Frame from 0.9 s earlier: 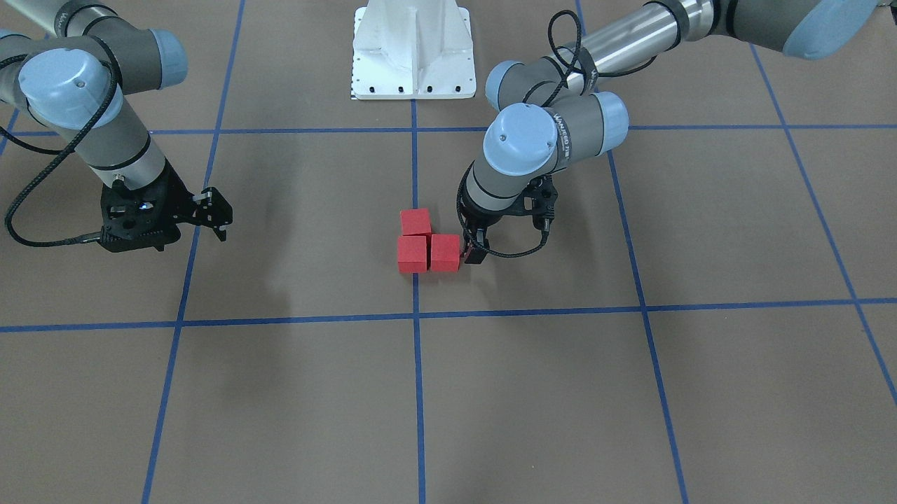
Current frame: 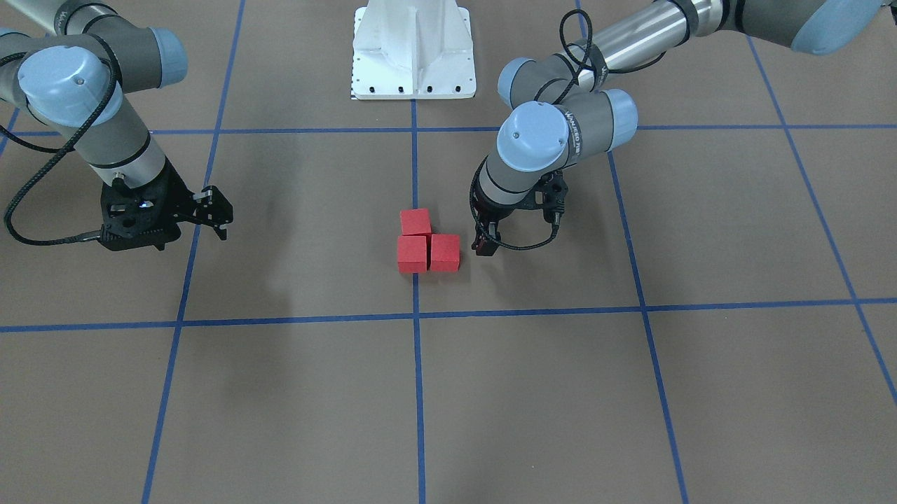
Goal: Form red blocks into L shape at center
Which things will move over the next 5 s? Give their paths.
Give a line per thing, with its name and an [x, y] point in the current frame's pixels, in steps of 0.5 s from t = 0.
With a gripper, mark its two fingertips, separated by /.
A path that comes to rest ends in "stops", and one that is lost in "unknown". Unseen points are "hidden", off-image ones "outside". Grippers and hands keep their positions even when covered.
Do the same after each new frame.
robot's left gripper: [477, 202]/[477, 246] [472, 202]/[471, 246] [465, 202]/[464, 246] [461, 203]/[459, 247] [466, 203]/[464, 247] [499, 190]/[493, 233] [544, 173]/[529, 212] [638, 160]/[611, 187] [766, 159]/[726, 172] [887, 181]/[841, 183] outside/[858, 185]
robot's right gripper: [220, 238]/[163, 247] [220, 238]/[163, 247] [219, 238]/[162, 247] [218, 239]/[161, 248] [218, 239]/[161, 248] [222, 238]/[165, 247] [230, 237]/[172, 245] [212, 226]/[154, 235] [66, 234]/outside outside outside

